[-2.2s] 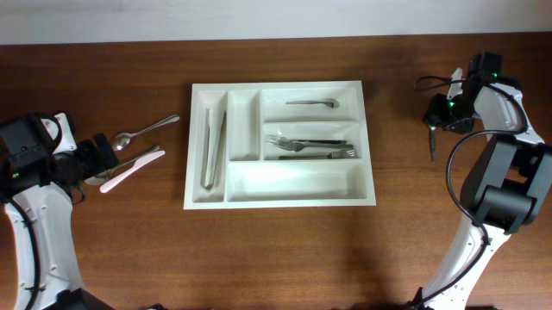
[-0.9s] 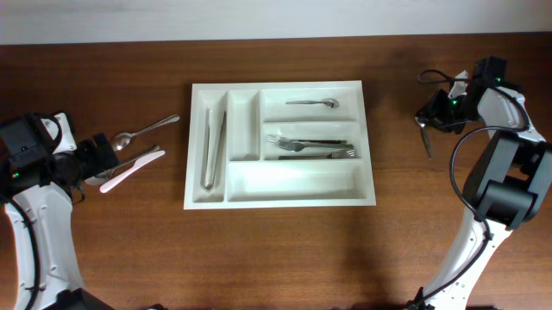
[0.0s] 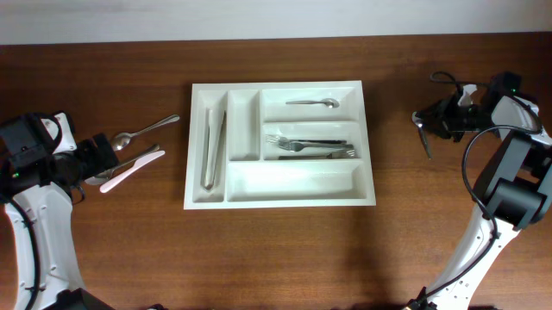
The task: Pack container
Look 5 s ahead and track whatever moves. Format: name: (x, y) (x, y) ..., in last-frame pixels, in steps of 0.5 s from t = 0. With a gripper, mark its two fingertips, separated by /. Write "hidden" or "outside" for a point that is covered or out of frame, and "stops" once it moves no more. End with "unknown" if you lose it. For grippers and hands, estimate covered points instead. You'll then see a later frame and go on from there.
small metal teaspoon: (423, 135) (418, 133) (416, 133) (416, 133) (413, 133) (409, 133) (408, 131) (418, 122) (420, 111) (380, 121) (355, 127)
robot's right gripper: (418, 116)/(423, 123) (415, 115)/(417, 122) (414, 115)/(416, 122) (411, 116)/(415, 122) (411, 119)/(413, 121) (409, 119)/(409, 119) (407, 118)/(407, 119) (419, 104)/(419, 104) (423, 90)/(423, 90) (349, 102)/(349, 102) (329, 112)/(329, 112)

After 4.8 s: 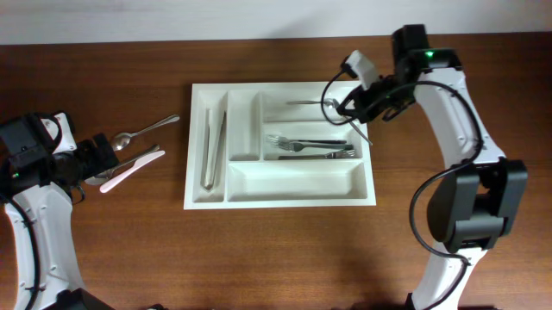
small metal teaspoon: (355, 127) hidden hidden (318, 119) stops
robot's left gripper: (68, 167)/(110, 149) (68, 167)/(110, 149) (68, 167)/(110, 149) (68, 167)/(110, 149) (68, 167)/(110, 149) (70, 167)/(111, 149) (95, 166)/(129, 145) (69, 130)/(112, 119) (108, 108)/(134, 128) (106, 120)/(141, 140) (109, 128)/(134, 146)
robot's right gripper: (339, 111)/(339, 111) (317, 97)/(317, 97) (313, 92)/(313, 92) (302, 110)/(319, 80) (357, 58)/(398, 42) (465, 60)/(505, 84) (480, 61)/(517, 90) stops

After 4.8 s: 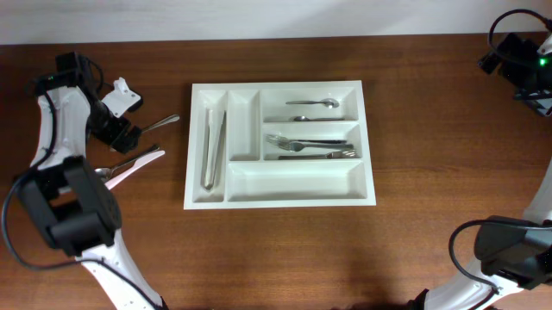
large metal spoon: (145, 132) (145, 132) (145, 132) (145, 132) (144, 132) (144, 133) (147, 118) hidden (283, 158) (289, 165) (297, 175)
robot's left gripper: (105, 127)/(137, 146) (115, 113)/(133, 134) (125, 113)/(139, 135) (132, 127)/(144, 144) (137, 134)/(140, 139) (138, 137)/(138, 137) (148, 124)/(148, 124) (172, 102)/(172, 102) (266, 142)/(266, 142) (288, 175)/(288, 175) (292, 176)/(292, 176)

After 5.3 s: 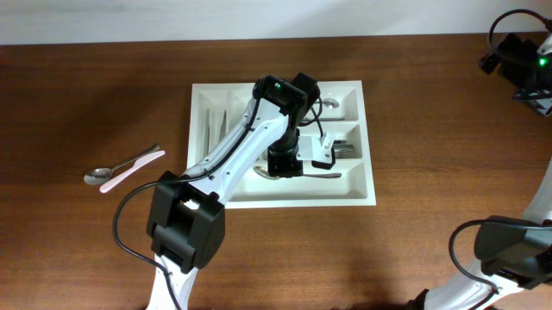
large metal spoon: (297, 174) (309, 185) (311, 186) (307, 190) stops
robot's left gripper: (292, 176)/(292, 176) (301, 186)/(301, 186) (305, 188)/(305, 188) (296, 193)/(297, 199) (215, 140)/(232, 166) (113, 146)/(142, 158) (108, 149)/(122, 164) (88, 163)/(107, 173) (101, 174)/(110, 171) (34, 151)/(55, 145) (61, 201)/(83, 180)

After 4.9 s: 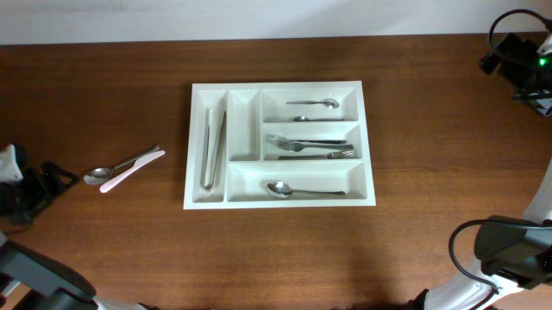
large metal spoon: (121, 166) (121, 166) (121, 166) (121, 166) (121, 166) (121, 159) (130, 125) (217, 130) (307, 157) (297, 175) (298, 184)
robot's left gripper: (51, 198)/(76, 178) (75, 193)/(89, 176) (79, 186)/(90, 173) (88, 181)/(96, 170) (93, 178)/(98, 173) (96, 176)/(96, 176) (79, 143)/(79, 143) (197, 115)/(197, 115) (270, 155)/(270, 155) (262, 176)/(262, 176) (252, 168)/(276, 160)

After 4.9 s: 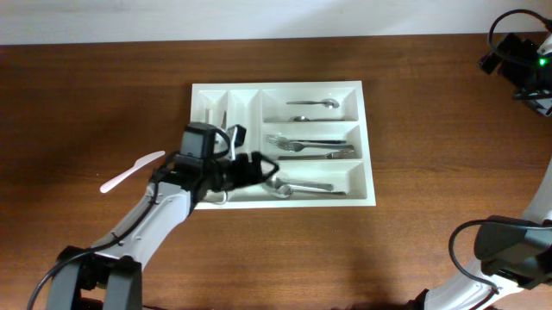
pink plastic knife: (132, 171) (132, 171) (132, 171) (132, 171) (132, 171) (132, 171) (132, 171) (134, 172) (135, 167) hidden (254, 102)
robot's left gripper: (256, 175)/(276, 169) (194, 134)/(218, 131) (114, 204)/(150, 181) (85, 185)/(127, 175) (108, 159)/(134, 180) (115, 165)/(130, 186) (122, 171)/(134, 189) (131, 178)/(131, 178) (130, 171)/(131, 172) (162, 115)/(163, 119) (248, 102)/(250, 105)

